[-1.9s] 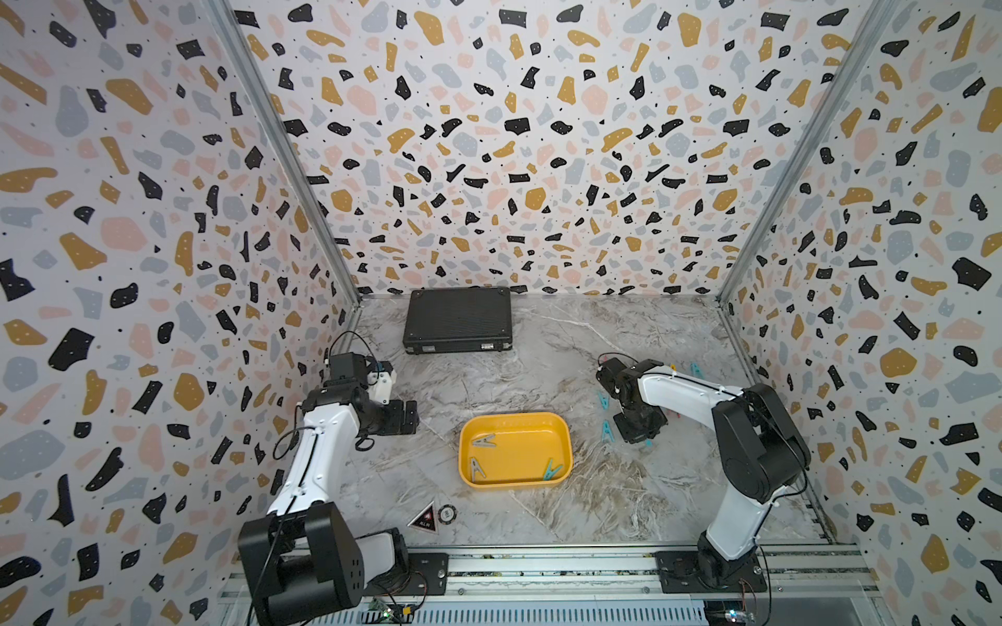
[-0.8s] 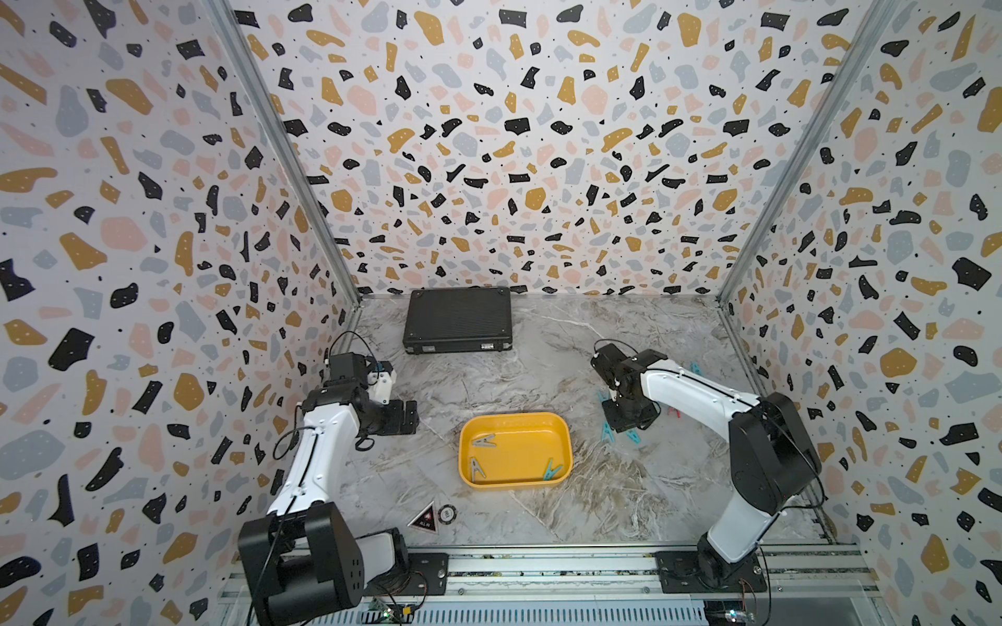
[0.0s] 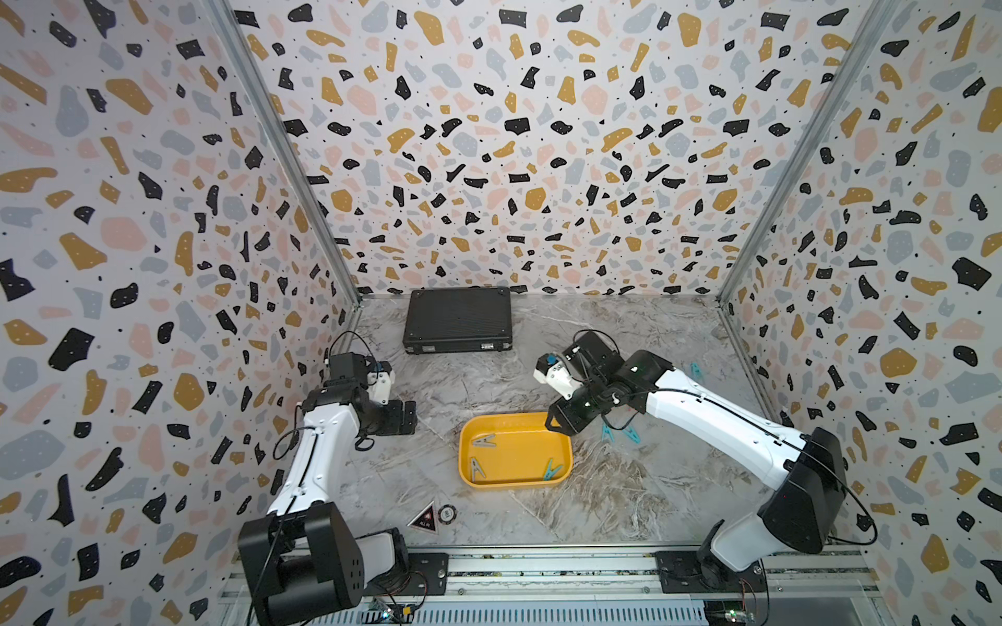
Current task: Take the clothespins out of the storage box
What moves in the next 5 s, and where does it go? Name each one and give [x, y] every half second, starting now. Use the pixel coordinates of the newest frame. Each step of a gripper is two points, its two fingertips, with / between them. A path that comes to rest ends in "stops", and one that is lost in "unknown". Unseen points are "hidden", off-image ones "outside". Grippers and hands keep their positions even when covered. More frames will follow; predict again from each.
grey clothespin: [484, 441] [484, 441] [484, 441] hidden hidden hidden [501, 428] hidden hidden hidden hidden
robot's left gripper: [373, 424]/[415, 422] [367, 425]/[410, 422] [369, 425]/[412, 421] [370, 425]/[412, 421] [370, 424]/[412, 421] [370, 425]/[412, 421] [371, 424]/[413, 421] [382, 413]/[421, 412] [394, 406]/[432, 406] stops
robot's right gripper: [547, 427]/[558, 418] [502, 455]/[510, 443] [488, 451]/[495, 440] [485, 451]/[491, 441] [486, 452]/[490, 445] [494, 455]/[494, 454] [503, 435]/[504, 433] [555, 414]/[557, 413] [611, 406]/[613, 405] [655, 421]/[656, 421] [660, 442]/[662, 443]

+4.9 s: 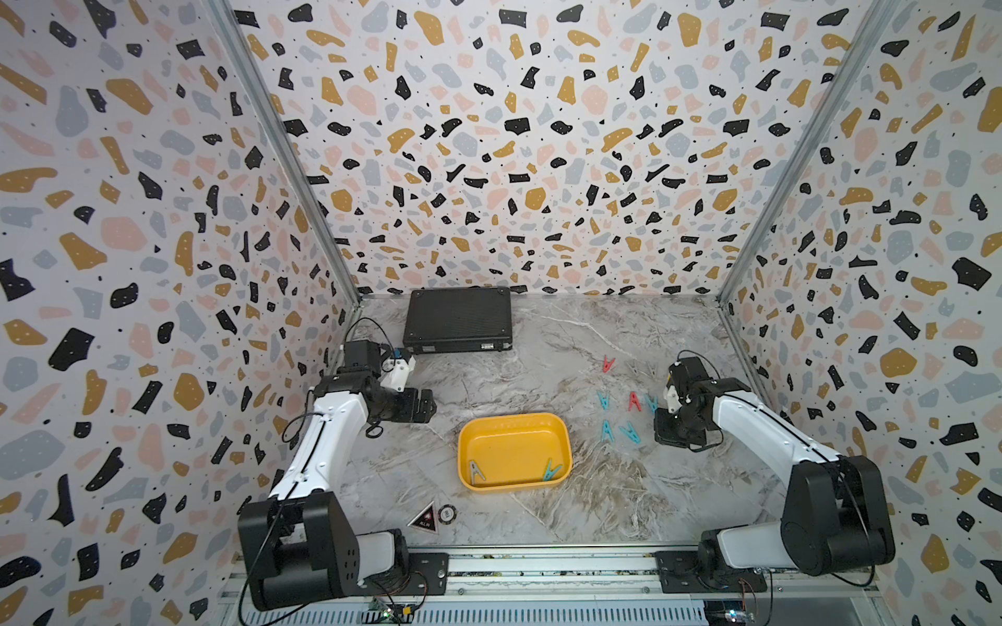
yellow storage box: [515, 451] [515, 451] [515, 451] [515, 451] [515, 451] [515, 451] [515, 451] [517, 451] [524, 453] [530, 465] [534, 477]
grey clothespin: [476, 471] [476, 471] [476, 471] [476, 471] [476, 471] [476, 471] [476, 471] [481, 472] [504, 479] stops
robot's left gripper: [397, 408]/[435, 409] [396, 408]/[434, 410] [396, 408]/[434, 410] [396, 408]/[434, 409] [405, 403]/[440, 413] [459, 406]/[479, 438] [480, 408]/[493, 435] [495, 418]/[500, 429] [497, 428]/[499, 431] [506, 460]/[507, 461] [510, 461]/[511, 462]
robot's right gripper: [661, 441]/[663, 441] [654, 442]/[656, 442] [651, 437]/[652, 437] [647, 433]/[656, 436] [639, 410]/[649, 414] [614, 409]/[624, 411] stops

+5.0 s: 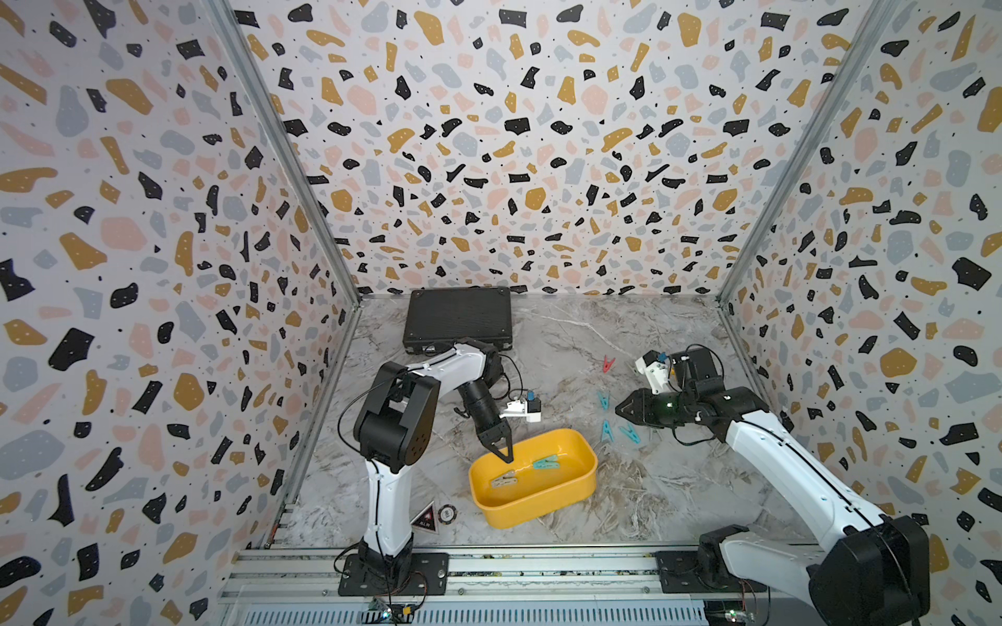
yellow storage box: [534, 477] [521, 467] stops
grey clothespin: [504, 479] [490, 460] [487, 451] [487, 451] [487, 451] [487, 451] [487, 451] hidden hidden hidden hidden
teal clothespin: [545, 463] [530, 448] [526, 440] [526, 440] hidden hidden [526, 440] hidden hidden hidden hidden
robot's left gripper: [510, 461]/[510, 462] [495, 436]/[495, 439] [495, 406]/[501, 432] [426, 377]/[456, 400] [398, 410]/[436, 414] [375, 411]/[416, 410] [373, 411]/[415, 409] [376, 411]/[417, 409] [377, 411]/[418, 409] [379, 411]/[419, 409] [388, 412]/[426, 410]
robot's right gripper: [615, 410]/[624, 412] [614, 411]/[622, 413] [595, 419]/[604, 418] [539, 439]/[546, 432] [499, 464]/[504, 456] [494, 460]/[499, 452] [491, 459]/[496, 452] [483, 465]/[489, 457] [485, 466]/[491, 457] [490, 464]/[491, 462] [500, 442]/[502, 440]

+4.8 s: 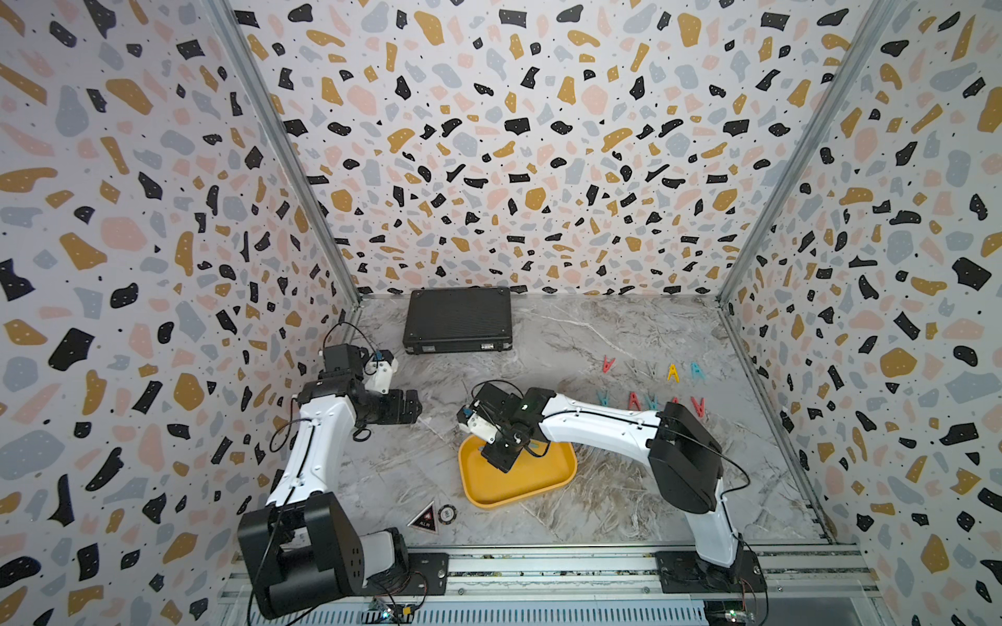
robot's left gripper: [381, 411]/[420, 409] [399, 412]/[434, 411] [408, 414]/[441, 413] [407, 414]/[441, 414] [407, 414]/[441, 414] [407, 414]/[440, 414] [407, 414]/[440, 414] [407, 414]/[440, 414] [400, 415]/[436, 415] stops
robot's right gripper: [493, 459]/[494, 457] [552, 418]/[553, 417] [650, 427]/[652, 427] [672, 441]/[674, 441] [675, 437]/[677, 438] [673, 438]/[675, 438] [671, 441]/[676, 443] [670, 431]/[682, 435] [616, 406]/[627, 404] [546, 443]/[554, 435] [533, 453]/[539, 444]

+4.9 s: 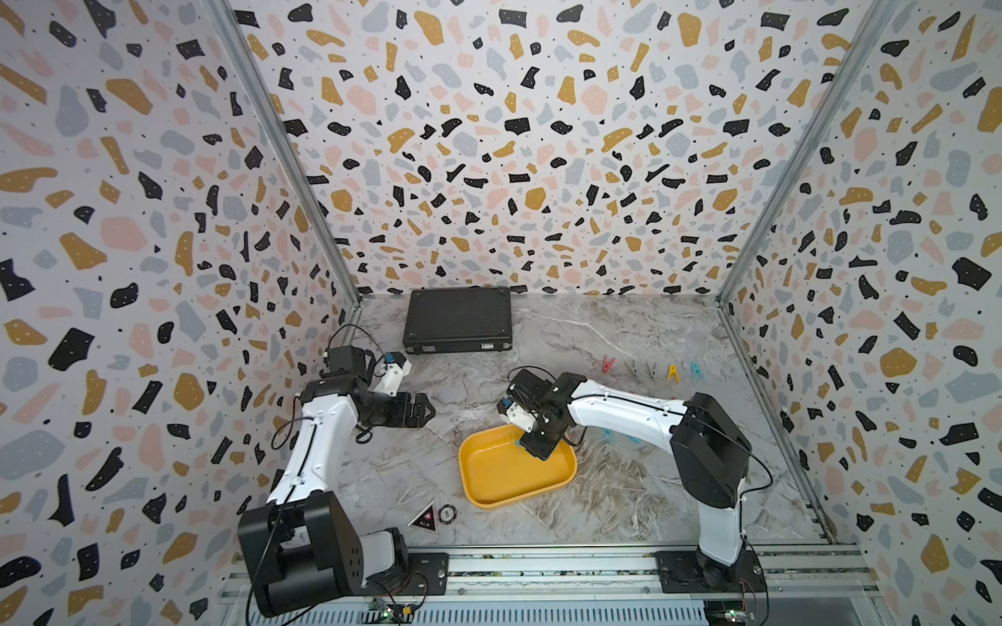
teal clothespin: [526, 441] hidden hidden hidden [559, 404] hidden hidden hidden [703, 438] stops
robot's right gripper: [533, 453]/[539, 444] [528, 452]/[535, 443] [527, 451]/[530, 446] [524, 451]/[525, 450] [553, 418]/[554, 417] [648, 419]/[649, 419] [685, 427]/[686, 427] [697, 437]/[698, 437] [698, 440]/[699, 440] [693, 441]/[705, 444] [686, 418]/[713, 426]

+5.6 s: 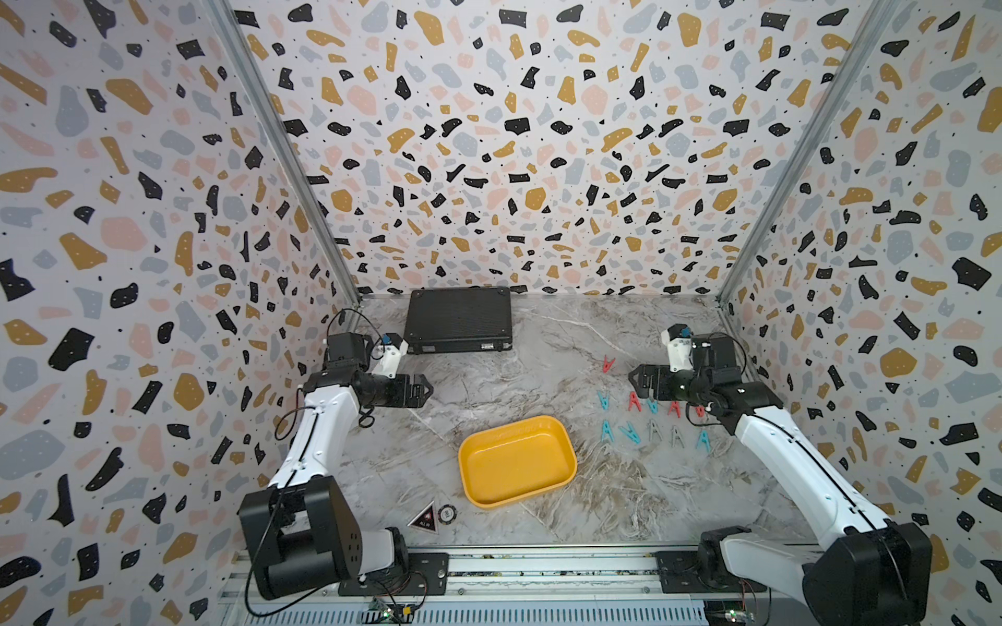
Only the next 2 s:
robot's right gripper: [631, 376]/[667, 377] [631, 382]/[669, 375] [637, 393]/[676, 381] [645, 394]/[683, 388] [650, 402]/[687, 399]

